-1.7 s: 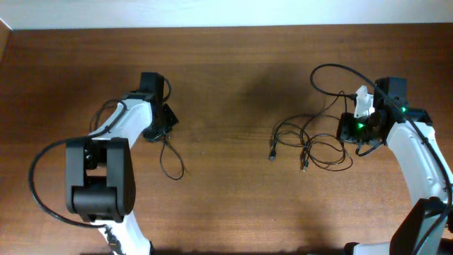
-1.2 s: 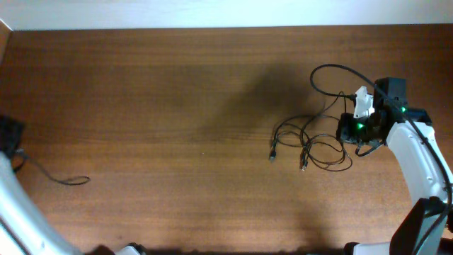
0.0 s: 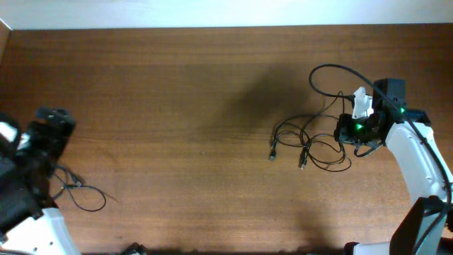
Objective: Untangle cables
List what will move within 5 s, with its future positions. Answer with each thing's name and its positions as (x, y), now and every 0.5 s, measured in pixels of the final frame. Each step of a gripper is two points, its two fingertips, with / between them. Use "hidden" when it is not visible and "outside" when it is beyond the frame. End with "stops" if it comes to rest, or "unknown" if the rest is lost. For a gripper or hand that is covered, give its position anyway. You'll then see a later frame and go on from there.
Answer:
long thin black cable: (62, 188) (48, 191) (38, 194) (44, 198) (44, 198) (44, 198) (57, 197) (52, 183) (53, 178) (67, 187) (70, 189)
kinked black cable: (321, 137) (308, 154) (297, 168) (297, 163) (296, 155) stops
coiled black cable: (306, 140) (299, 143) (293, 145) (292, 143) stops
robot's left gripper: (48, 148)/(63, 112) (147, 132)/(179, 114) (191, 130)/(219, 114) (201, 126)/(230, 114) (174, 137)/(204, 121) (96, 250)/(100, 206) (85, 217)/(89, 187) (32, 115)/(32, 115) outside (55, 183)/(36, 158) (126, 149)/(152, 128)
robot's right gripper: (335, 133)/(335, 133) (262, 146)/(266, 144) (292, 139)/(327, 137) (320, 183)/(330, 187) (332, 156)/(333, 156) (333, 158)/(334, 158) (333, 159)/(335, 160) (333, 161)/(335, 162) (332, 158)/(335, 159) (321, 154)/(342, 162) (316, 151)/(347, 163)

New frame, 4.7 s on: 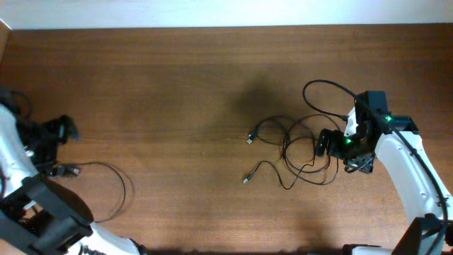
kinked black cable: (299, 157) (299, 157) (299, 157) (299, 157) (299, 156) (258, 136) (193, 116) (137, 94) (112, 62) (78, 88) (81, 106)
coiled black cable: (290, 142) (290, 142) (290, 142) (290, 142) (290, 141) (281, 139) (268, 140) (268, 140) (320, 137) (329, 137) (328, 137)
robot's left gripper: (78, 176)/(82, 140) (148, 148)/(177, 134) (169, 157)/(209, 137) (256, 136)/(293, 138) (310, 176)/(320, 184) (194, 58)/(194, 58) (122, 53)/(122, 53) (16, 41)/(16, 41) outside (0, 54)/(0, 54) (68, 103)/(82, 93)
robot's right gripper: (316, 151)/(347, 163) (316, 151)/(347, 163) (316, 151)/(347, 163) (332, 130)/(361, 148) (379, 134)/(406, 161) (359, 158)/(385, 184) (250, 153)/(266, 153) (349, 153)/(349, 153) (369, 157)/(369, 157) (365, 157)/(365, 157) (365, 156)/(365, 156)

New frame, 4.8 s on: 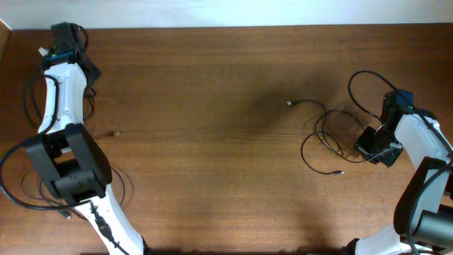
kinked black cable: (82, 103) (79, 110) (75, 113) stops
coiled black cable: (328, 137) (328, 137) (306, 132) stops
robot's left gripper: (79, 82)/(79, 82) (41, 80)/(70, 58) (168, 85)/(199, 73) (230, 115)/(266, 120) (280, 122)/(318, 130) (281, 143)/(315, 140) (295, 147)/(295, 147) (284, 146)/(284, 146) (250, 110)/(250, 110) (214, 40)/(214, 40) (261, 101)/(295, 106)
robot's right gripper: (364, 158)/(365, 158) (363, 156)/(363, 157) (303, 147)/(318, 152) (362, 152)/(404, 175) (399, 168)/(440, 204) (392, 174)/(438, 202) stops

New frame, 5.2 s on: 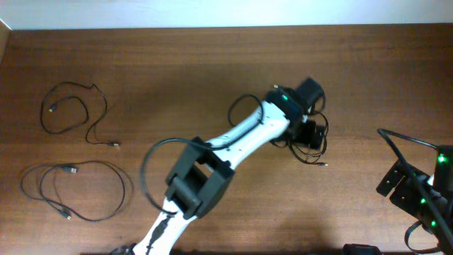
coiled black cable: (306, 132) (258, 109) (167, 23) (151, 63) (147, 77) (145, 84) stops
robot's left gripper: (288, 136)/(320, 142) (237, 95)/(237, 95) (163, 9)/(163, 9) (138, 59)/(138, 59) (129, 75)/(155, 52) (61, 99)/(102, 69) (72, 181)/(107, 151) (104, 167)/(144, 160) (128, 150)/(168, 154) (131, 154)/(169, 157) (131, 154)/(169, 157)
robot's right gripper: (390, 172)/(437, 200) (390, 172)/(436, 200) (390, 173)/(436, 200) (390, 172)/(436, 200) (390, 172)/(436, 200) (390, 173)/(436, 200) (390, 172)/(436, 200) (390, 172)/(436, 200) (390, 172)/(436, 200) (390, 172)/(436, 200) (394, 109)/(431, 134)

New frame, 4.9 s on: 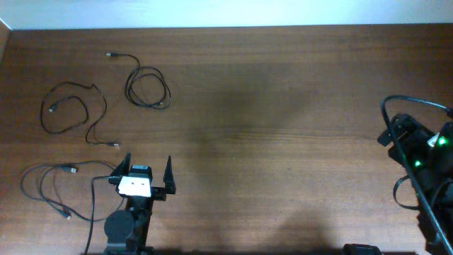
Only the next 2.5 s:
robot's right gripper: (395, 122)/(436, 148) (365, 136)/(392, 156) (354, 148)/(376, 166) (339, 151)/(371, 160) (339, 152)/(377, 155) (339, 152)/(377, 155)

